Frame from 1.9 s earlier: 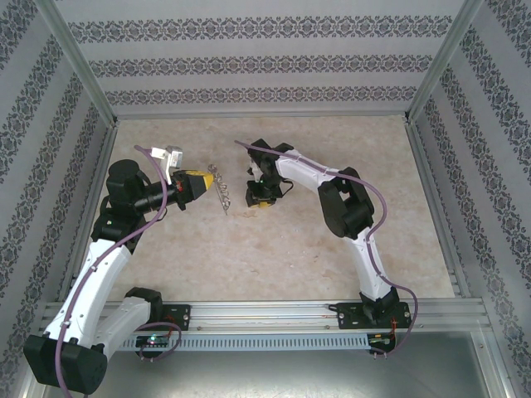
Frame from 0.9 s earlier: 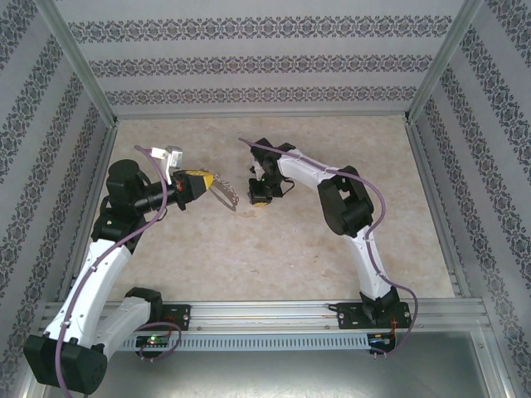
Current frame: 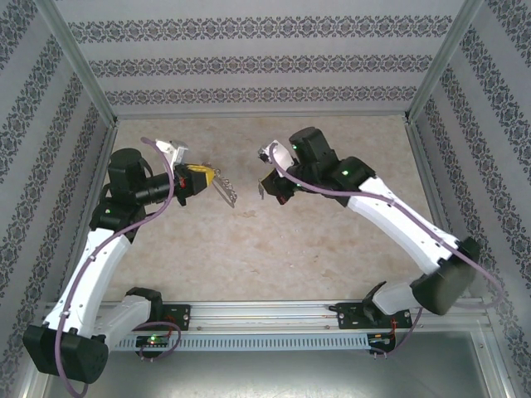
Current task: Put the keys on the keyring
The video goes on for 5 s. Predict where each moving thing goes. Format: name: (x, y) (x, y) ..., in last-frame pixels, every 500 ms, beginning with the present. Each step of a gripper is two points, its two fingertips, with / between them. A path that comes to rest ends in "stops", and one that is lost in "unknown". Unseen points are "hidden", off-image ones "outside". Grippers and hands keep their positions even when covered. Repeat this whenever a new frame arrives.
metal keyring plate with small rings: (222, 186) (228, 182) (242, 183) (247, 181) stops
key with blue tag: (261, 191) (253, 178) (255, 184) stops
robot's left gripper: (213, 173)/(213, 173) (222, 171)/(222, 171) (238, 175)/(238, 175) (240, 167)/(240, 167) stops
robot's right gripper: (263, 183)/(264, 183) (257, 172)/(257, 172) (257, 181)/(257, 181) (258, 181)/(258, 180) (256, 177)/(257, 176) (257, 174)/(258, 173) (256, 173)/(257, 173) (255, 173)/(256, 173) (256, 174)/(257, 174) stops

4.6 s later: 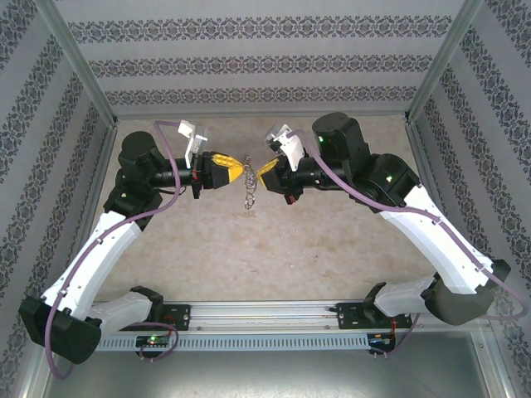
metal keyring plate with small rings: (250, 182) (246, 182) (248, 182) (249, 182) (250, 183) (250, 182) (250, 180) (251, 180) (253, 183) (250, 193) (238, 220)
key with blue tag: (254, 182) (254, 183) (253, 182) (253, 181) (254, 179) (255, 180) (257, 180) (259, 180) (260, 181) (267, 182) (285, 197)
robot's left gripper: (242, 169)/(242, 169) (242, 169)/(242, 169) (243, 169)/(243, 169) (243, 169)/(243, 169) (244, 169)/(244, 169) (245, 167)/(245, 167) (247, 165)/(247, 165) (247, 165)/(247, 165) (247, 165)/(247, 165) (245, 178)/(245, 178) (233, 211)/(233, 211)
robot's right gripper: (258, 177)/(258, 176) (257, 178)/(257, 177) (254, 177)/(254, 176) (259, 173)/(259, 172) (256, 176)/(257, 175) (259, 178)/(259, 178) (259, 176)/(259, 176) (262, 175)/(262, 174) (261, 175)/(261, 175) (274, 173)/(274, 172) (290, 192)/(291, 192)

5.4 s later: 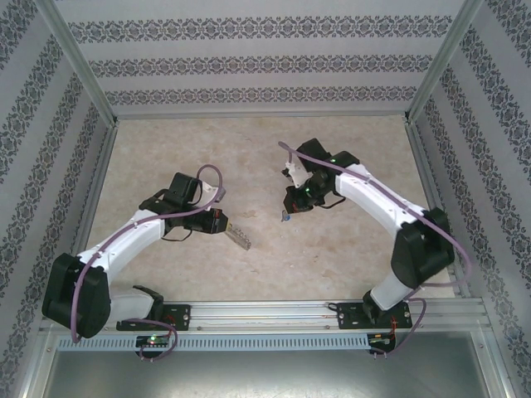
metal keyring plate with small rings: (236, 235) (239, 235) (234, 241) (235, 240) (236, 240) (236, 240) (238, 236) (238, 237) (241, 231) (239, 230) (247, 222)
key with blue tag: (285, 216) (281, 231) (278, 230) hidden hidden (278, 230) stops
robot's left gripper: (228, 226)/(228, 226) (234, 222)/(234, 222) (234, 225)/(234, 225) (236, 222)/(236, 222) (239, 222)/(239, 222) (240, 223)/(240, 223) (243, 219)/(243, 219) (244, 220)/(244, 220) (242, 220)/(245, 219) (234, 212)/(241, 212) (231, 205)/(238, 207)
robot's right gripper: (288, 211)/(289, 211) (283, 224)/(284, 224) (277, 224)/(282, 223) (263, 245)/(271, 238) (258, 242)/(266, 235) (259, 247)/(265, 241) (258, 248)/(267, 240) (262, 245)/(267, 240) (263, 240)/(264, 239) (261, 240)/(262, 240) (253, 218)/(253, 218)

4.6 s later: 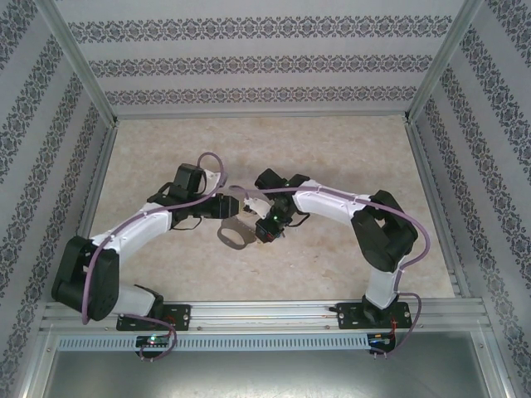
metal keyring plate with small rings: (239, 230) (249, 221) (259, 211) (269, 202) (261, 214) (252, 227) (250, 242) (251, 259) stops
robot's left gripper: (233, 208)/(240, 209) (232, 200)/(239, 203) (234, 186)/(241, 193) (249, 178)/(251, 185) (249, 169)/(249, 175) (249, 169)/(248, 175) (242, 162)/(243, 165) (229, 188)/(235, 188) (224, 224)/(230, 222) (226, 260)/(234, 260) (234, 274)/(243, 277)
robot's right gripper: (261, 240)/(262, 240) (252, 213)/(253, 213) (252, 201)/(252, 201) (259, 185)/(259, 185) (260, 184)/(260, 183) (259, 182)/(260, 182) (265, 180)/(267, 177) (275, 217)/(287, 214) (254, 254)/(264, 244) (256, 246)/(269, 236) (264, 233)/(281, 224)

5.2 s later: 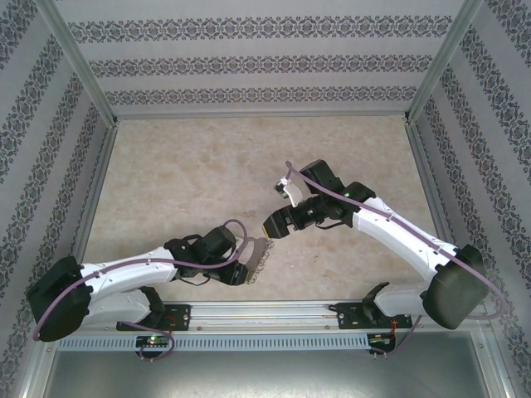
metal keyring plate with small rings: (251, 259) (251, 259) (251, 259) (259, 252) (268, 244) (275, 233) (275, 208) stops
robot's left gripper: (237, 274)/(245, 277) (238, 277)/(244, 281) (242, 280)/(247, 282) (244, 281)/(245, 281) (256, 262)/(256, 262) (288, 212)/(288, 212) (281, 179)/(281, 179) (281, 184)/(281, 184) (282, 183)/(282, 183) (282, 182)/(282, 182) (282, 178)/(282, 182)
robot's right gripper: (264, 231)/(281, 223) (264, 230)/(282, 223) (266, 228)/(284, 222) (266, 228)/(284, 222) (276, 220)/(293, 214) (285, 203)/(289, 191) (295, 191)/(297, 179) (295, 194)/(296, 180) (286, 188)/(286, 181) (283, 186)/(283, 185) (284, 183)/(284, 182)

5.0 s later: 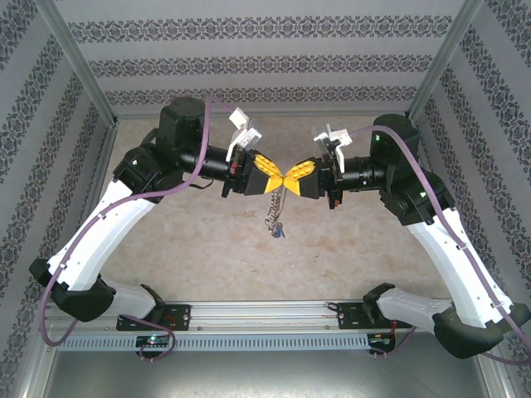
metal keyring plate with small rings: (276, 205) (279, 197) (282, 190) (280, 193) (279, 189) (279, 184) (279, 180) (277, 184) (280, 180) (276, 183) (261, 209)
robot's left gripper: (282, 178)/(282, 182) (282, 173)/(282, 180) (278, 159)/(278, 163) (275, 152)/(276, 161) (268, 147)/(269, 157) (277, 147)/(277, 159) (277, 150)/(278, 160) (282, 154)/(282, 157) (282, 156)/(282, 156) (279, 160)/(279, 160) (258, 188)/(258, 188)
robot's right gripper: (284, 183)/(284, 182) (285, 179)/(285, 179) (286, 174)/(286, 173) (286, 170)/(286, 170) (287, 167)/(287, 166) (287, 164)/(287, 163) (285, 161)/(285, 160) (285, 158)/(286, 157) (285, 157)/(285, 156) (298, 164)/(307, 146) (285, 189)/(309, 191)

